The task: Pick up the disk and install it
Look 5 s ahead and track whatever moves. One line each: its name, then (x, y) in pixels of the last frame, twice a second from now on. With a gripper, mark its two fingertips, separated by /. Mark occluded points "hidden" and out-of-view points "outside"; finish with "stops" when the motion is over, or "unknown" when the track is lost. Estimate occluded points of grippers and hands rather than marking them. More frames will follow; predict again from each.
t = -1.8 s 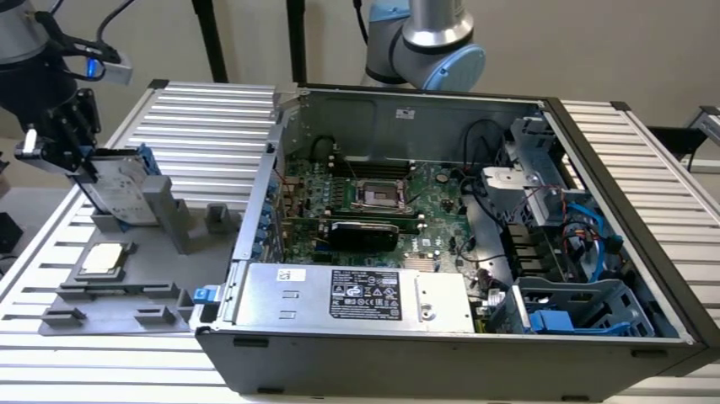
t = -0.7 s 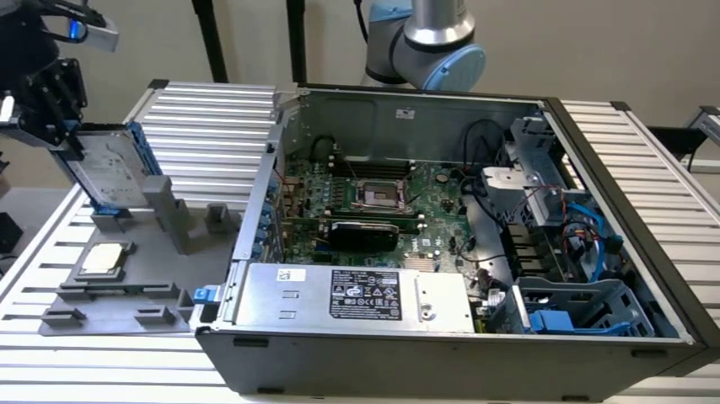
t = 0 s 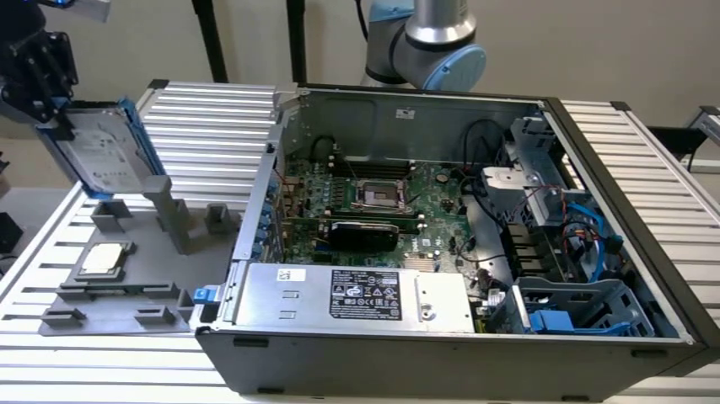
hard disk in blue caddy: (105, 151) (101, 137) (102, 123) (115, 109) (130, 97) (144, 89) (158, 80) (172, 72) (187, 66) (204, 69) (221, 73)
black robot gripper: (63, 139)/(68, 130) (58, 124)/(63, 115) (57, 108)/(61, 99) (69, 93)/(73, 85) (83, 80)/(87, 72) (97, 70)/(101, 62) (111, 60)/(115, 52) (125, 50)/(129, 42) (140, 42)/(143, 34) (158, 46)/(161, 38) (177, 50)/(179, 42)

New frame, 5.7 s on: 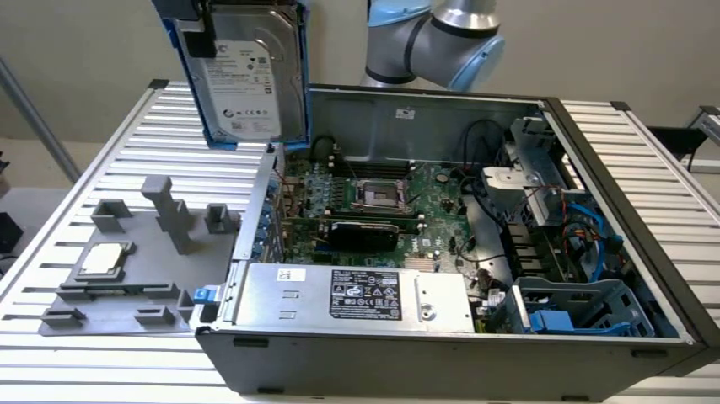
hard disk in blue caddy: (244, 77) (263, 84) (286, 90) (310, 95) (334, 100) (362, 105) (390, 109) (417, 113) (444, 118) (472, 122) (500, 131)
black robot gripper: (202, 56)/(205, 47) (220, 63)/(222, 54) (243, 71)/(244, 61) (269, 77)/(270, 67) (297, 81)/(297, 71) (325, 86)/(325, 76) (354, 90)/(354, 80) (383, 94)/(382, 84) (412, 99)/(410, 89) (440, 105)/(438, 95) (470, 114)/(467, 104)

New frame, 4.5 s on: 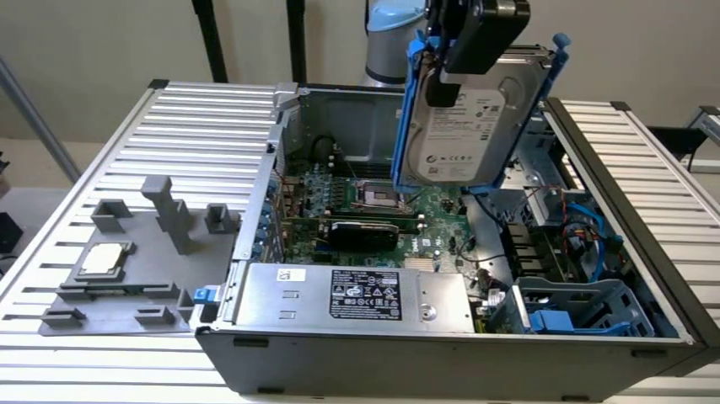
hard disk in blue caddy: (472, 122) (500, 131) (523, 143) (543, 156) (560, 174) (576, 192) (593, 207) (609, 219) (615, 225) (621, 231) (626, 235)
black robot gripper: (440, 105)/(438, 95) (470, 114)/(467, 104) (493, 128)/(490, 117) (513, 145)/(510, 134) (534, 166)/(529, 154) (555, 187)/(549, 175) (582, 202)/(576, 190) (604, 213)/(597, 201) (611, 220)/(604, 207) (618, 225)/(611, 213) (624, 230)/(617, 218)

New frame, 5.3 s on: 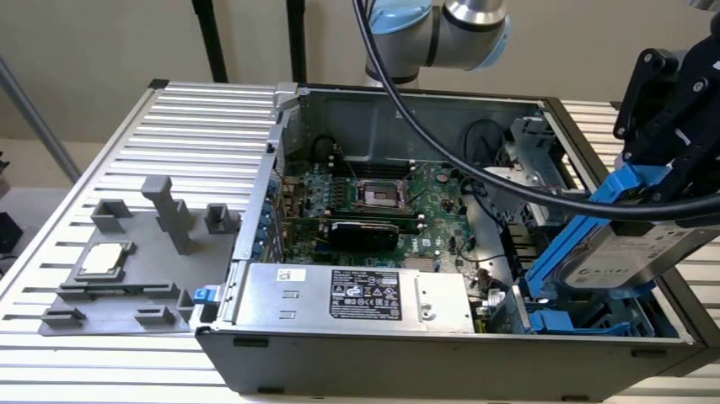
hard disk in blue caddy: (629, 238) (627, 241) (625, 245) (623, 248) (621, 251) (619, 254) (616, 255) (613, 257) (610, 260) (607, 262) (603, 265)
black robot gripper: (628, 233)/(621, 221) (626, 236)/(620, 224) (625, 239)/(618, 227) (624, 242)/(617, 229) (623, 245)/(616, 232) (621, 247)/(614, 234) (619, 248)/(612, 236) (614, 250)/(608, 238) (609, 253)/(602, 240) (604, 255)/(597, 243) (598, 257)/(592, 245)

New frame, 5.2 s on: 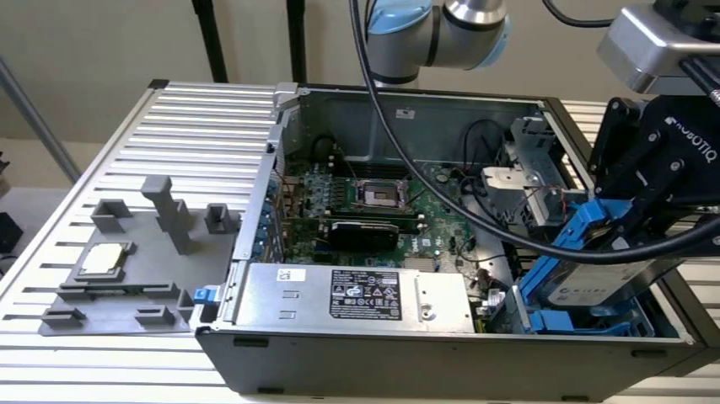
hard disk in blue caddy: (602, 266) (599, 269) (597, 271) (596, 272) (574, 296) (562, 314) (558, 321) stops
black robot gripper: (596, 258)/(589, 246) (592, 261)/(585, 248) (590, 262)/(583, 250) (589, 263)/(583, 250) (594, 267)/(573, 232) (606, 269)/(587, 232) (611, 267)/(595, 235) (610, 261)/(599, 240) (610, 255)/(603, 245) (618, 256)/(611, 246) (626, 258)/(620, 247)

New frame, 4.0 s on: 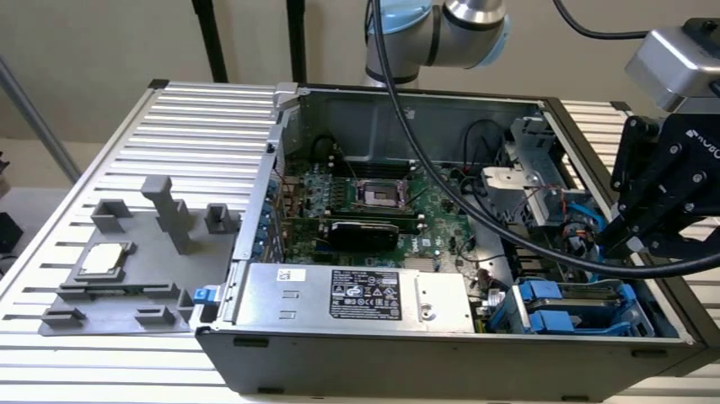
black robot gripper: (610, 255)/(603, 245) (618, 256)/(611, 246) (626, 258)/(620, 247) (634, 259)/(628, 248) (637, 259)/(630, 248) (639, 259)/(632, 248) (634, 261)/(628, 249) (620, 264)/(614, 252) (607, 271)/(599, 252) (595, 276)/(586, 252) (585, 277)/(574, 253)

